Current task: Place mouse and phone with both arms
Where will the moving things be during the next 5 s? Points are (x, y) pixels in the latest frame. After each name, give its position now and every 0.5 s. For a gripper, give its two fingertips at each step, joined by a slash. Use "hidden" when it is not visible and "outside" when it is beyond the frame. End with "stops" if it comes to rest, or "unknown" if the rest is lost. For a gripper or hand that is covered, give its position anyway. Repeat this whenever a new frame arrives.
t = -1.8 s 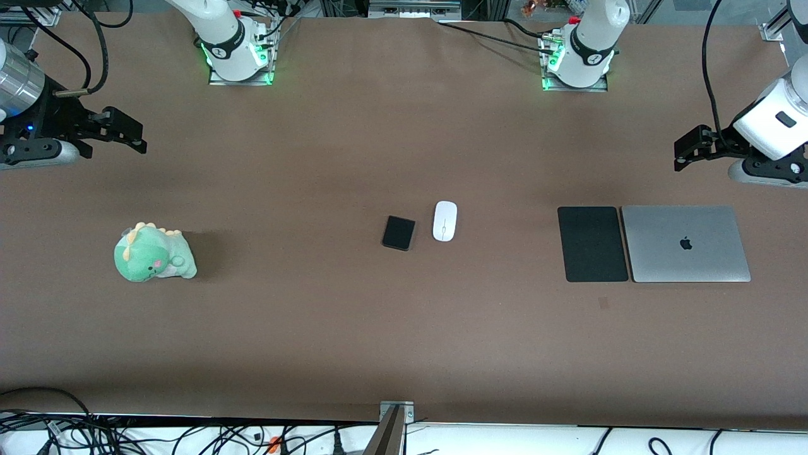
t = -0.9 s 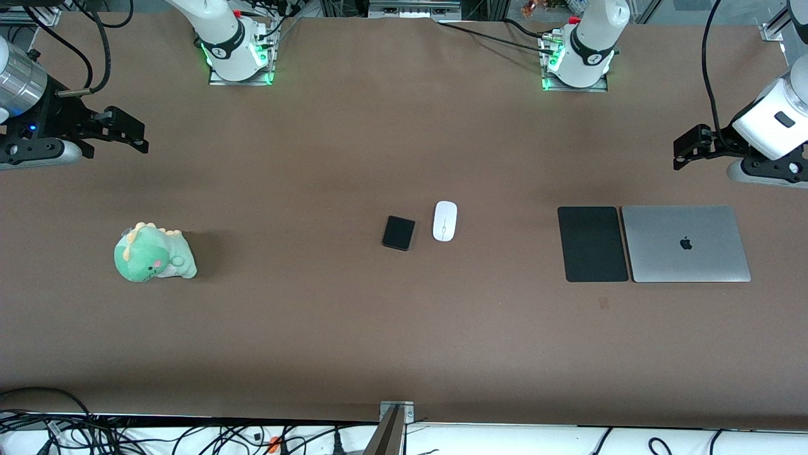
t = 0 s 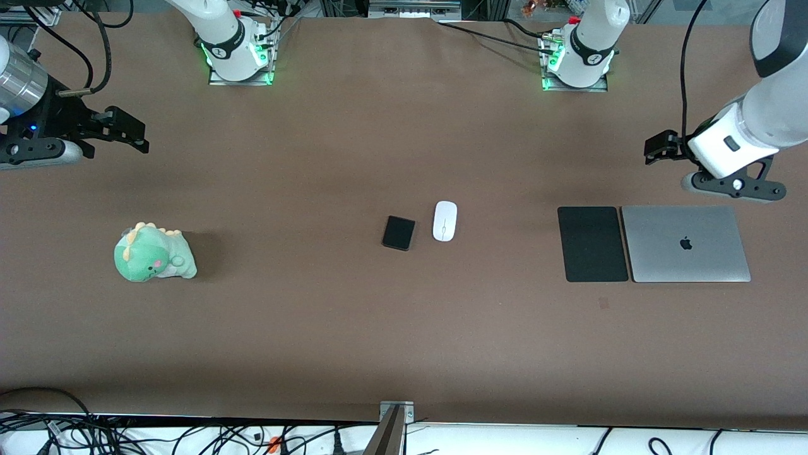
white computer mouse: (444, 221) (444, 221) (444, 221) (444, 221) (444, 221) (448, 223) (517, 230) (598, 240) (591, 248) stops
robot's left gripper: (649, 160)/(697, 167) (575, 201)/(616, 214) (482, 222)/(519, 232) (430, 220)/(463, 226) (430, 218)/(461, 224) (432, 216)/(453, 221) (497, 217)/(521, 219) (593, 240)/(617, 242) (581, 243)/(605, 245) (592, 243)/(630, 246) (631, 236)/(677, 239)
robot's right gripper: (96, 153)/(145, 149) (96, 154)/(145, 149) (95, 155)/(145, 150) (95, 155)/(145, 151) (96, 155)/(145, 151) (96, 155)/(146, 151) (99, 160)/(148, 155) (175, 188)/(220, 178) (247, 203)/(289, 196) (352, 214)/(388, 217) (388, 216)/(420, 221)

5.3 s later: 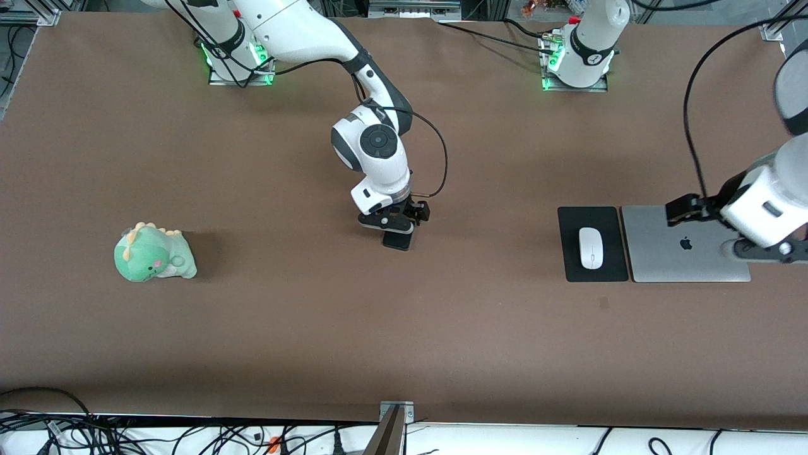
small black phone: (399, 233) (399, 233) (399, 233) (399, 233) (400, 233) (384, 238) (331, 249) (281, 259) (247, 260) stops
robot's left gripper: (670, 220)/(723, 222) (687, 167)/(742, 167) (680, 168)/(734, 169) stops
robot's right gripper: (385, 217)/(417, 223) (381, 219)/(413, 224) (381, 223)/(412, 228) (383, 225)/(414, 230) (386, 229)/(416, 234) (384, 233)/(410, 237) (326, 247)/(355, 246) (261, 255)/(290, 251) (232, 259)/(259, 255) (227, 257)/(258, 254) (210, 251)/(248, 246)

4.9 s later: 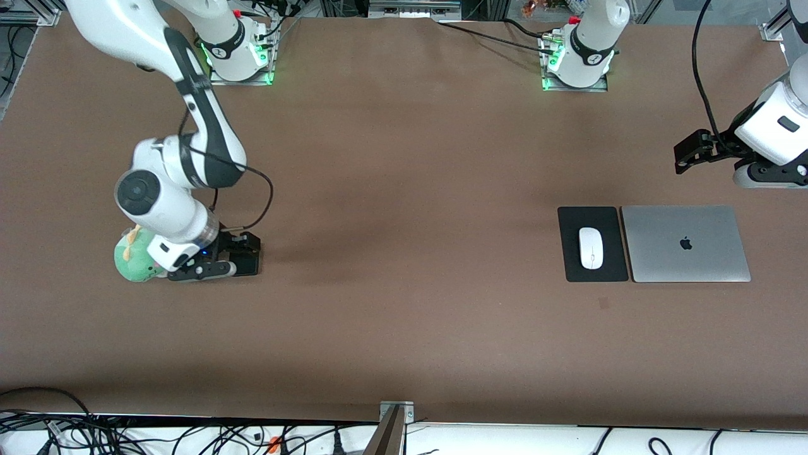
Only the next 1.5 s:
robot's right gripper: (216, 257)/(253, 252) (181, 220)/(223, 214) (130, 155)/(176, 151) (111, 151)/(157, 148)

